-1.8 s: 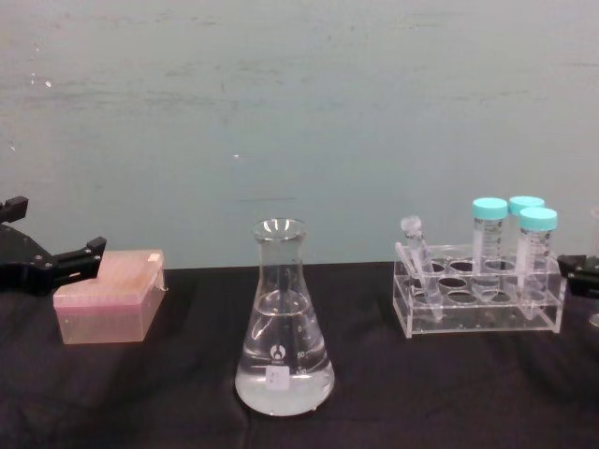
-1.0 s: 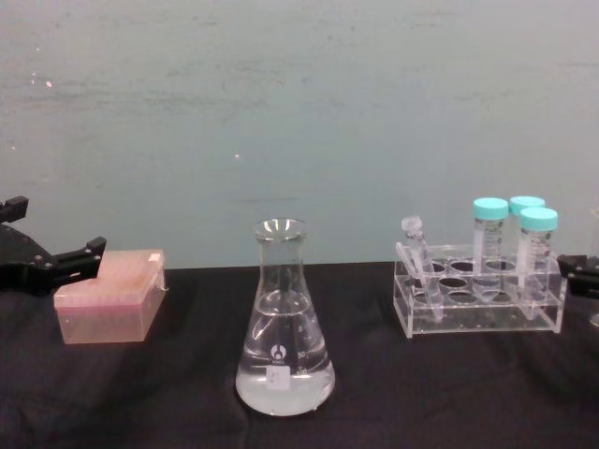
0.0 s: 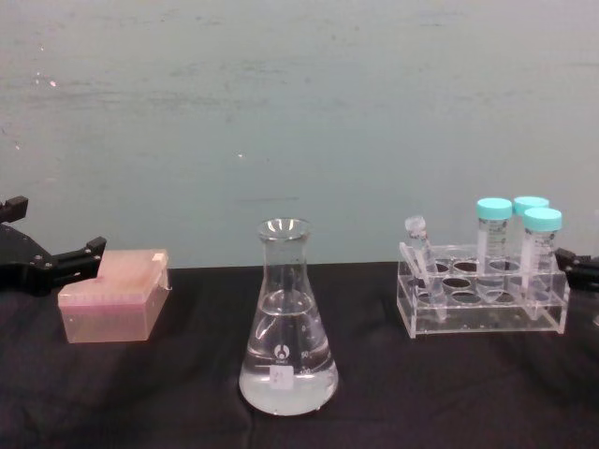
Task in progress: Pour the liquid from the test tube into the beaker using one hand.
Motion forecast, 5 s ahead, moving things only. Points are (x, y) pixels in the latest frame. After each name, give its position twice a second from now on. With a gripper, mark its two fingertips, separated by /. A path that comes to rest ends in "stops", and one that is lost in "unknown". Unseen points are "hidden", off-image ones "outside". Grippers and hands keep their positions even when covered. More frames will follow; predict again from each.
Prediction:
right gripper: (559, 256)/(597, 211) (534, 238)/(593, 193) (495, 228)/(554, 184) (453, 220)/(506, 176) (423, 233)/(472, 191) (408, 245)/(455, 203) (402, 250)/(448, 208) (397, 253)/(442, 211) (394, 256)/(438, 214) (391, 260)/(434, 217) (392, 258)/(433, 218)

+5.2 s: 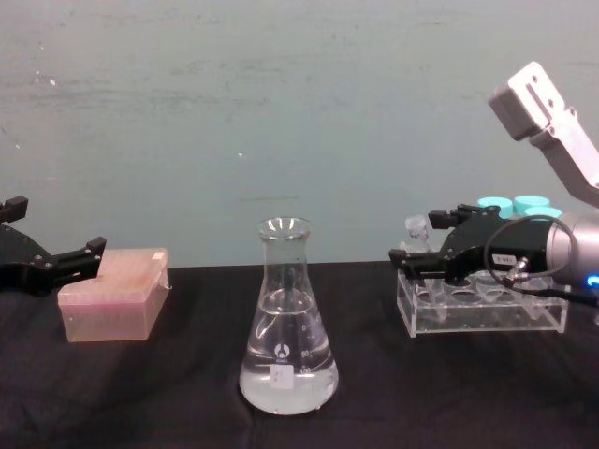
clear test tube: (425, 268) (425, 268) (429, 265) (428, 261) (427, 241) (428, 205) (422, 177) (399, 157) (374, 160) (350, 163) (330, 165)
right gripper: (393, 257)/(432, 219) (402, 247)/(424, 225) (407, 242)/(421, 230) (407, 239)/(421, 227) (406, 218)/(421, 206) (408, 182)/(423, 170) (401, 156)/(416, 142) (376, 139)/(391, 125) (350, 145)/(364, 129) (324, 151)/(338, 133) (303, 157)/(316, 135)

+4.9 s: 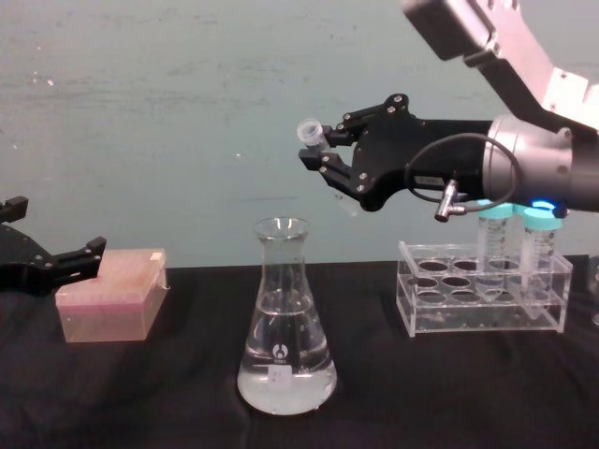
clear test tube: (330, 166) (329, 162) (328, 159) (328, 156) (328, 154) (328, 158) (328, 164) (325, 168) (321, 171) stops
right gripper: (303, 156)/(316, 136) (301, 158)/(312, 135) (298, 161)/(308, 134) (297, 162)/(305, 134) (298, 165)/(303, 136) (299, 172)/(302, 142) (301, 180)/(302, 150) (299, 185)/(299, 155) (296, 189)/(295, 160) stops

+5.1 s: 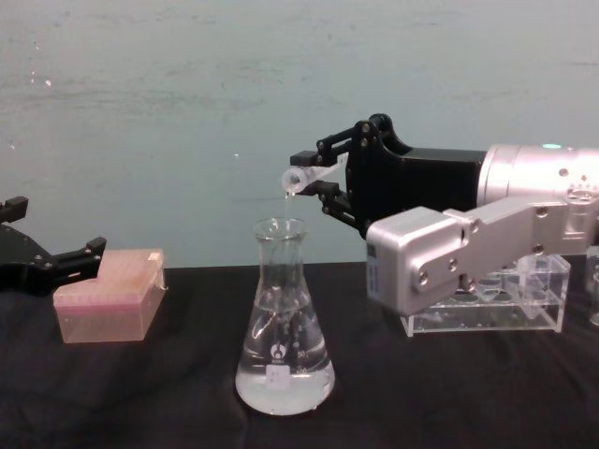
clear test tube: (318, 170) (318, 166) (319, 164) (327, 158) (365, 140) (421, 131) (441, 147) (437, 172) (435, 196) (436, 216) (431, 224)
right gripper: (296, 190)/(292, 160) (298, 185)/(293, 156) (300, 182)/(293, 153) (305, 174)/(302, 146) (338, 148)/(343, 122) (395, 120)/(409, 101) (420, 124)/(436, 111) (418, 147)/(435, 136) (418, 169)/(435, 160) (420, 188)/(436, 179) (414, 198)/(430, 187)

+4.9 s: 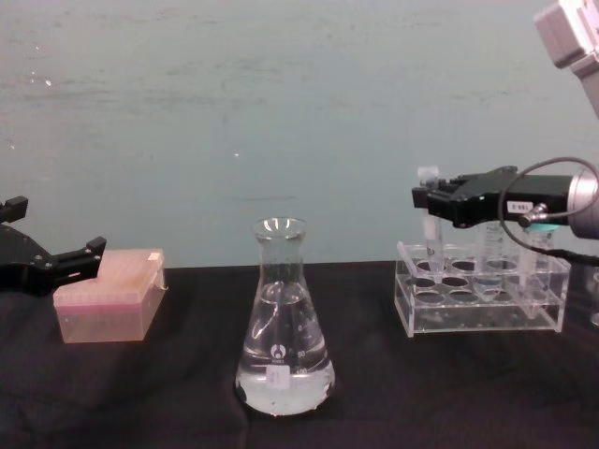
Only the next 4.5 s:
clear test tube: (432, 224) (427, 228) (425, 231) (426, 260) (429, 268) stops
right gripper: (416, 196)/(431, 186) (410, 203)/(426, 192) (408, 206)/(423, 196) (403, 209)/(424, 194) (393, 214)/(431, 190) (390, 217)/(437, 187) stops

